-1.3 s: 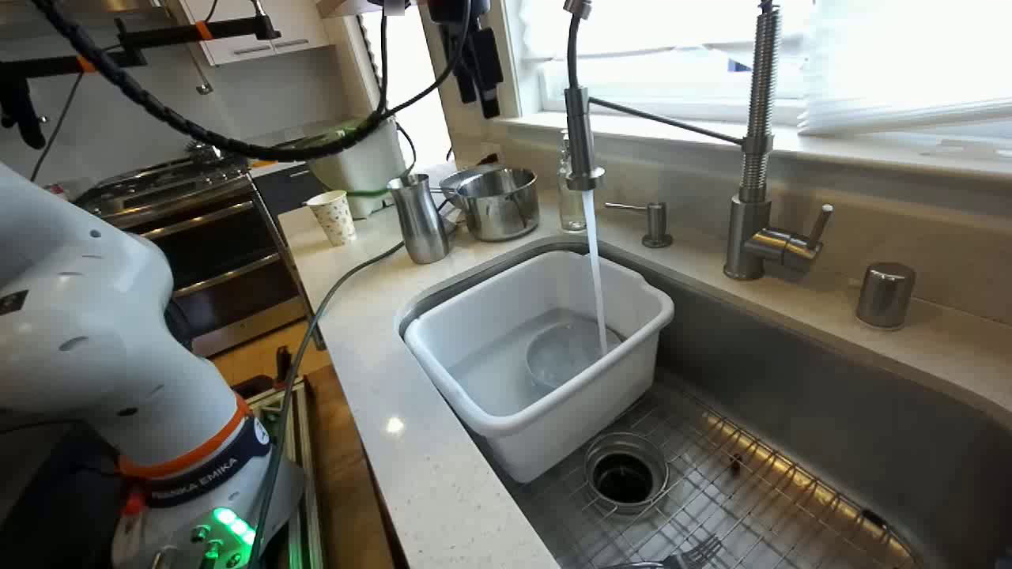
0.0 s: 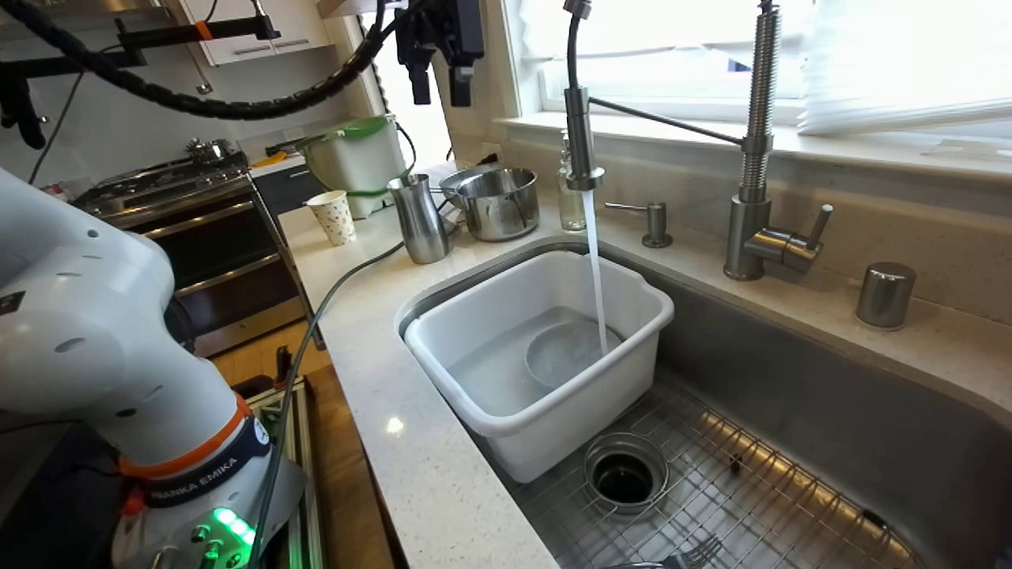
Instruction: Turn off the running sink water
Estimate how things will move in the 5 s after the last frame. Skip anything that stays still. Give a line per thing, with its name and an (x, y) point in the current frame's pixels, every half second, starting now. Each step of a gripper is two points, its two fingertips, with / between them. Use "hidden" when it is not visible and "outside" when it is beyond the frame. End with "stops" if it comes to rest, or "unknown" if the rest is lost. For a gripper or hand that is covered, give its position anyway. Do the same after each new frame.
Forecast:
gripper: (461, 106)/(425, 105) (506, 123)/(447, 124) (539, 145)/(470, 142) (543, 147)/(473, 144) (644, 183)/(559, 177) (742, 208)/(656, 201) (823, 196)/(730, 195) (835, 206)/(747, 199) (828, 213)/(746, 197) (823, 211)/(745, 192) (809, 213)/(735, 194)

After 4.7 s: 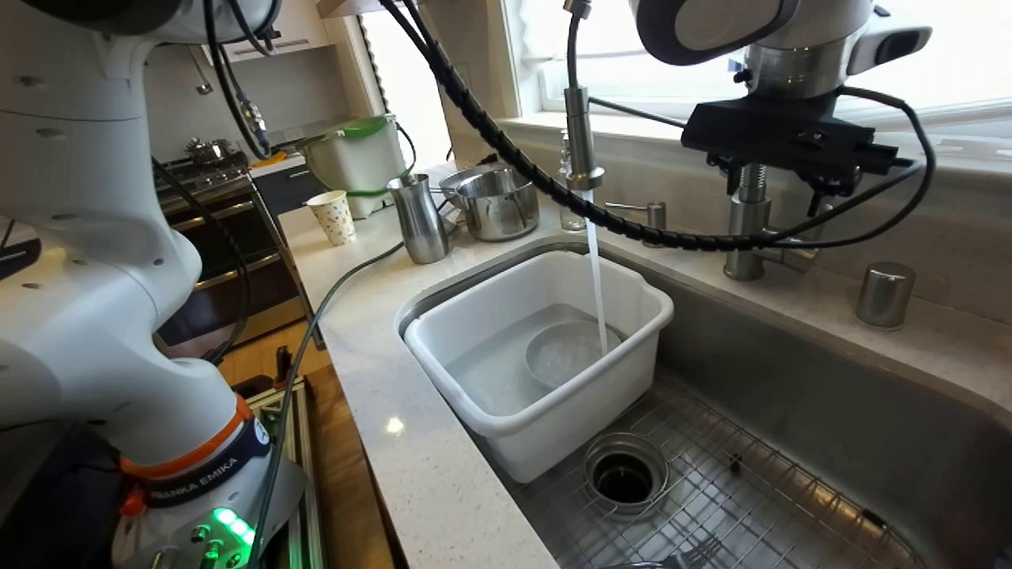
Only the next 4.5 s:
gripper: (810, 213)/(735, 194) (823, 199)/(745, 183) (839, 197)/(757, 181) (833, 214)/(753, 197) (823, 218)/(745, 200) (805, 214)/(730, 198) (800, 214)/(723, 200) (750, 210)/(668, 190) (664, 151)/(579, 125) (615, 100)/(529, 79)

